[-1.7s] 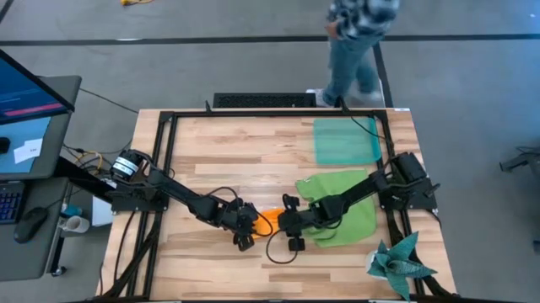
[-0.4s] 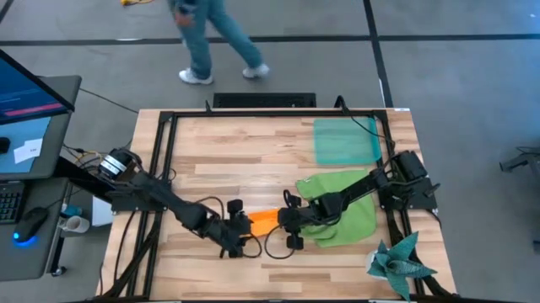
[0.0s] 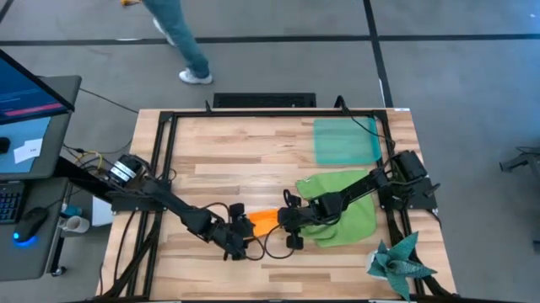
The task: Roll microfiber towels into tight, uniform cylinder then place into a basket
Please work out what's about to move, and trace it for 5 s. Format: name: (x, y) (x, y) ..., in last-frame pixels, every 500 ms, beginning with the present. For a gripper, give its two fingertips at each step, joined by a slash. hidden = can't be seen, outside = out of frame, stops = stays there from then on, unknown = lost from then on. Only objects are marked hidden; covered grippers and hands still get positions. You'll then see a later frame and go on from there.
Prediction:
orange microfiber towel: (265, 223) (268, 226) (267, 239) stops
robot's left gripper: (255, 225)/(256, 237) (255, 222)/(255, 225) (251, 246)/(251, 248) (250, 245)/(251, 248) (251, 241)/(252, 248) (245, 236)/(246, 243) (252, 249)/(250, 258) (260, 245)/(258, 254) (257, 241)/(256, 248) stops
robot's right gripper: (283, 229)/(283, 227) (283, 233)/(283, 230) (288, 250)/(288, 248) (286, 249)/(287, 247) (286, 248)/(287, 246) stops

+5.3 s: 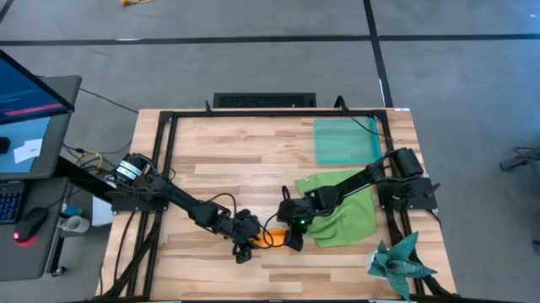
robot's right gripper: (286, 246)/(287, 241) (284, 244)/(285, 238) (288, 241)/(289, 234) (289, 235)/(290, 228) (285, 250)/(283, 242) (282, 241)/(282, 236) (286, 244)/(286, 240) (297, 237)/(296, 233) (286, 229)/(286, 223) (280, 239)/(279, 225) (283, 245)/(283, 234)

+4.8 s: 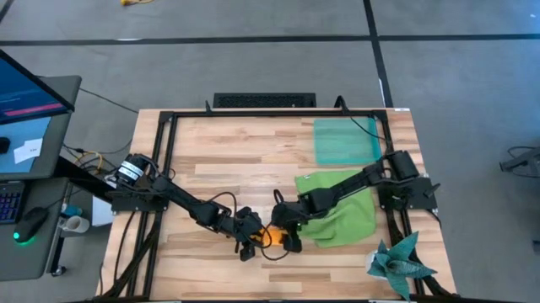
orange microfiber towel: (273, 236) (274, 233) (275, 231) (276, 228) (289, 194) (307, 158) (333, 130) (349, 128) (349, 132) (336, 130) (335, 130)
robot's left gripper: (261, 235)/(262, 243) (261, 235)/(262, 242) (259, 233)/(259, 241) (244, 222)/(244, 231) (243, 216)/(244, 222) stops
robot's right gripper: (282, 246)/(281, 233) (284, 242)/(284, 238) (284, 241)/(284, 239) (284, 231)/(284, 229) (295, 205)/(296, 203) (314, 164)/(314, 162) (341, 134)/(343, 132) (357, 131)/(358, 129) (357, 133)/(357, 131) (344, 131)/(345, 129) (336, 131)/(338, 130)

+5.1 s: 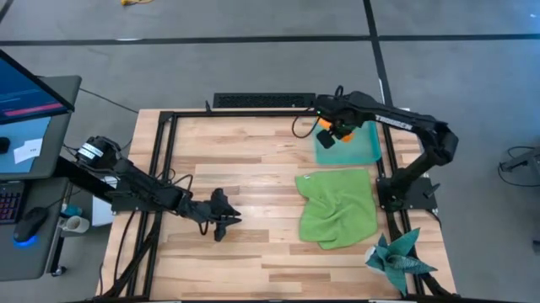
orange microfiber towel: (336, 130) (338, 137) (334, 145) (335, 145) (335, 149) (334, 150) (334, 151) stops
robot's right gripper: (338, 132)/(340, 131) (343, 139)/(344, 137) (339, 147)/(339, 145) (340, 146)/(340, 144) (339, 151)/(340, 149) (339, 151)/(340, 149) (340, 154)/(340, 151) (338, 157)/(340, 149) (341, 158)/(343, 149) stops

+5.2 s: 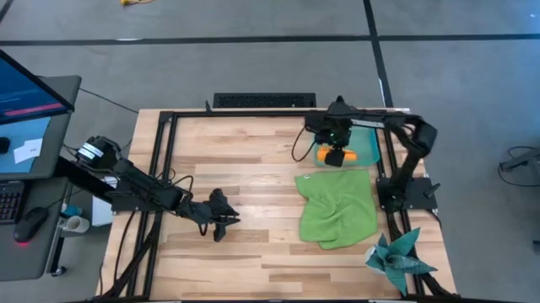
green microfiber towel: (337, 208) (337, 208) (337, 208) (337, 208) (337, 208) (337, 208) (336, 209) (335, 209) (318, 210) (298, 211) (280, 214)
robot's left gripper: (240, 215)/(240, 220) (251, 198)/(252, 204) (262, 185)/(263, 191) (286, 180)/(287, 185) (299, 178)/(301, 182) (301, 172)/(304, 176) (296, 179)/(298, 184) (291, 182)/(291, 184) (279, 188)/(279, 188) (244, 197)/(244, 197) (228, 216)/(228, 216)
robot's right gripper: (340, 157)/(343, 145) (314, 148)/(320, 137) (298, 183)/(300, 168) (304, 186)/(306, 171) (315, 185)/(318, 169) (314, 188)/(319, 173) (314, 193)/(319, 178) (313, 193)/(318, 179) (314, 194)/(318, 180) (310, 199)/(315, 185) (293, 189)/(300, 177)

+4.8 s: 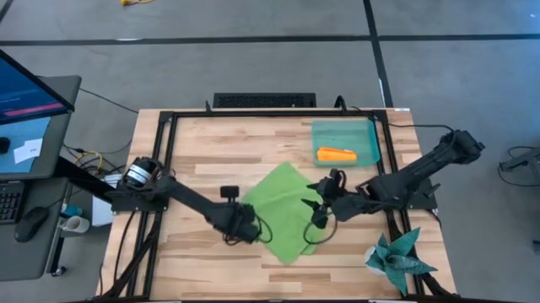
green microfiber towel: (285, 212) (276, 216) (273, 218) (273, 218) (273, 219) (273, 220) (274, 222) (272, 228) (270, 234) (275, 238) (279, 233)
robot's left gripper: (234, 207)/(234, 207) (225, 222)/(225, 222) (220, 225)/(220, 225) (220, 225)/(220, 225) (223, 224)/(223, 224) (224, 223)/(224, 223) (225, 220)/(225, 221) (234, 215)/(234, 215) (231, 220)/(231, 221) (235, 231)/(235, 231) (230, 229)/(230, 229)
robot's right gripper: (302, 200)/(307, 186) (280, 176)/(286, 162) (271, 172)/(273, 160) (259, 175)/(261, 163) (262, 179)/(264, 168) (264, 188)/(264, 187) (267, 193)/(267, 192) (273, 189)/(273, 189) (285, 210)/(285, 210) (299, 221)/(299, 220) (315, 227)/(315, 226)

